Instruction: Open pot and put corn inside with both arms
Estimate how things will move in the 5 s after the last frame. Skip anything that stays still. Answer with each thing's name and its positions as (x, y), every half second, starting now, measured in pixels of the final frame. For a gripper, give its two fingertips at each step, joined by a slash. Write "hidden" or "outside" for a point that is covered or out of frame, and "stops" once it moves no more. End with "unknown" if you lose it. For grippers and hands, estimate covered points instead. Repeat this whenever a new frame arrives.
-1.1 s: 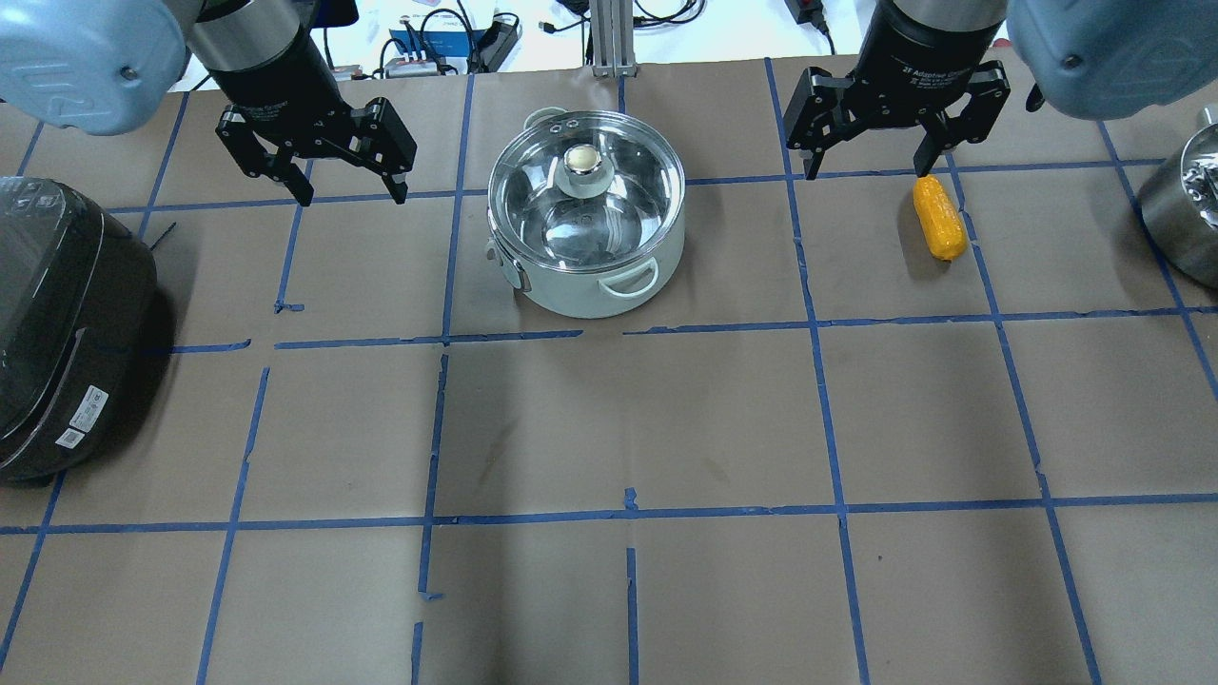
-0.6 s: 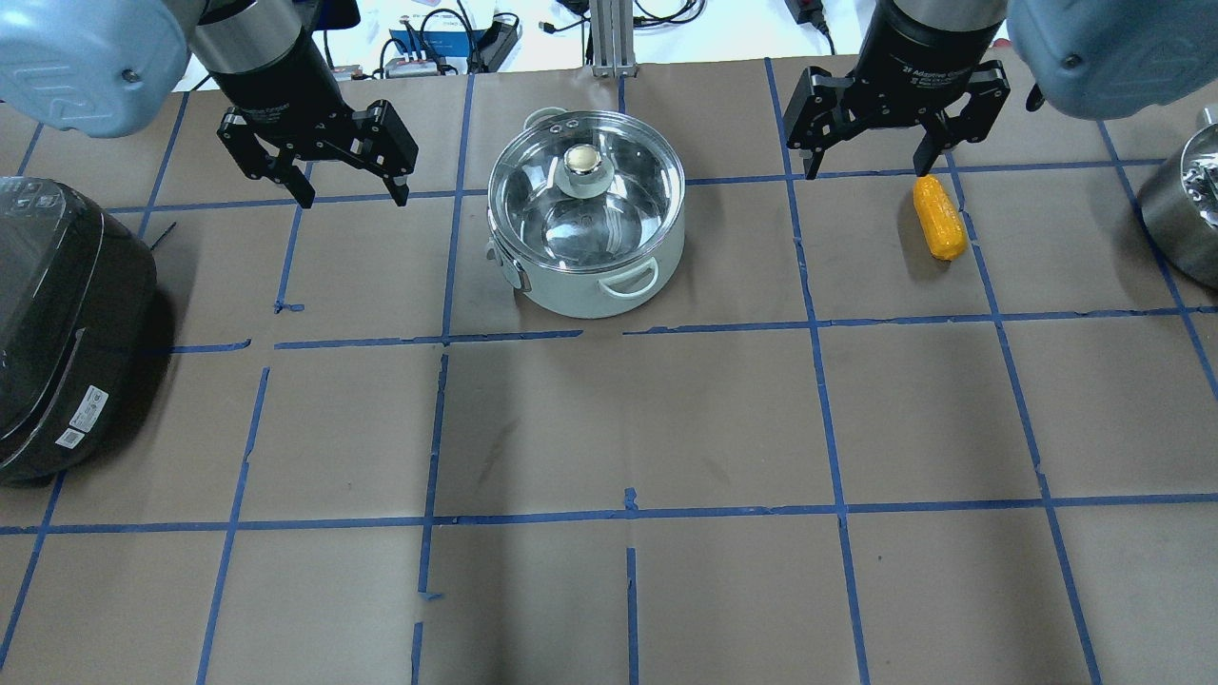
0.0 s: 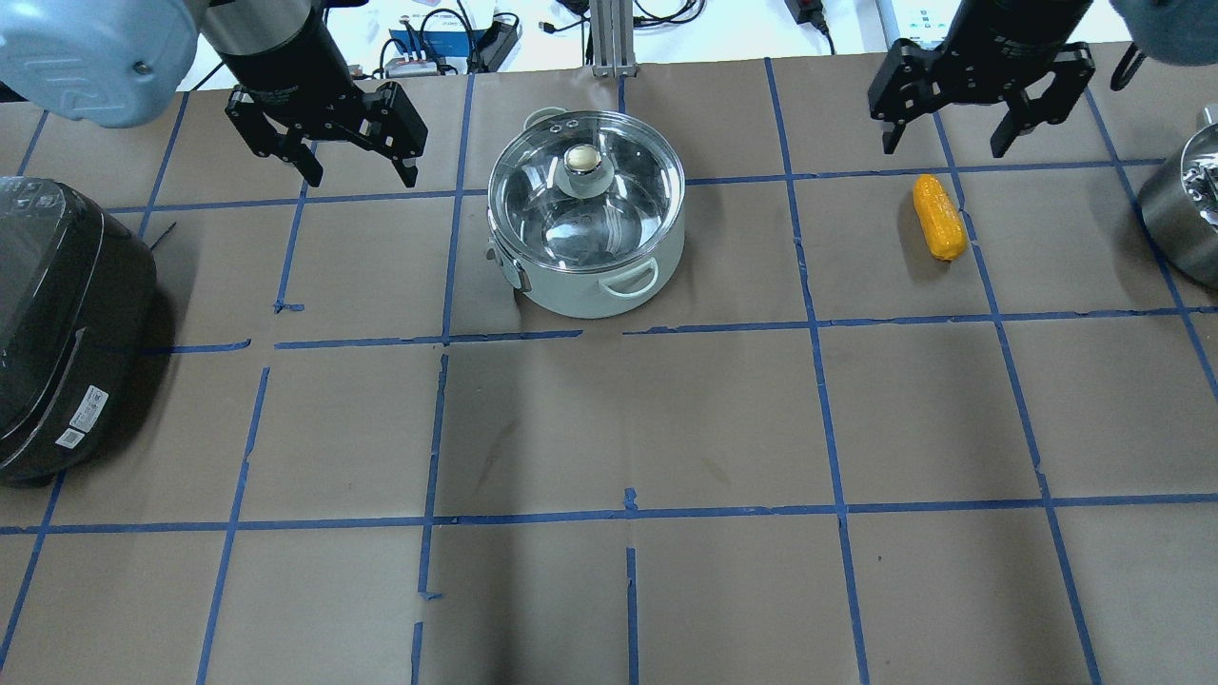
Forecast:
glass pot lid: (586, 188) (586, 188) (586, 188) (586, 188) (586, 190) (586, 191) (554, 181) (472, 156) (344, 171) (324, 227) (344, 262)
yellow corn cob: (938, 217) (938, 217) (938, 217) (938, 217) (941, 212) (957, 181) (909, 142) (751, 115) (631, 166) (595, 201) (595, 211)
robot's left gripper: (324, 180)/(411, 181) (413, 166)/(494, 176) (486, 172)/(559, 182) (545, 165)/(616, 172) (555, 165)/(624, 171) (569, 174)/(607, 178) (541, 150)/(583, 155) (440, 130)/(484, 133) (292, 141)/(336, 139) (294, 216)/(332, 213) (317, 248)/(352, 244)
robot's right gripper: (889, 147)/(987, 151) (953, 140)/(1035, 138) (920, 183)/(985, 176) (902, 220)/(961, 214) (918, 218)/(946, 215) (938, 186)/(967, 183) (901, 115)/(935, 111) (727, 113)/(760, 110) (601, 165)/(632, 163) (576, 204)/(606, 202) (559, 194)/(626, 188)

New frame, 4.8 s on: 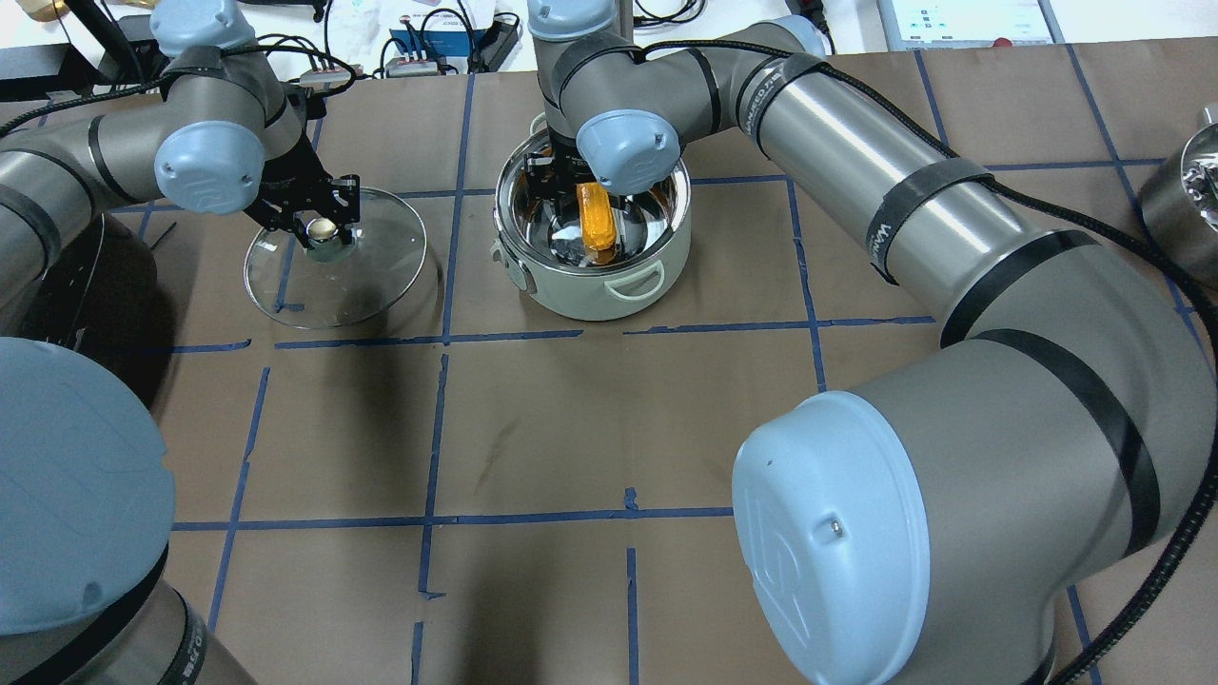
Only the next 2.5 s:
robot's left gripper: (307, 239)/(343, 236) (325, 250)/(361, 245) (290, 213)/(358, 205) (253, 200)/(338, 193) (224, 235)/(321, 230) (220, 219)/(317, 218)
robot's right gripper: (564, 208)/(619, 203) (580, 170)/(656, 163) (711, 159)/(803, 156) (785, 175)/(885, 174) stops

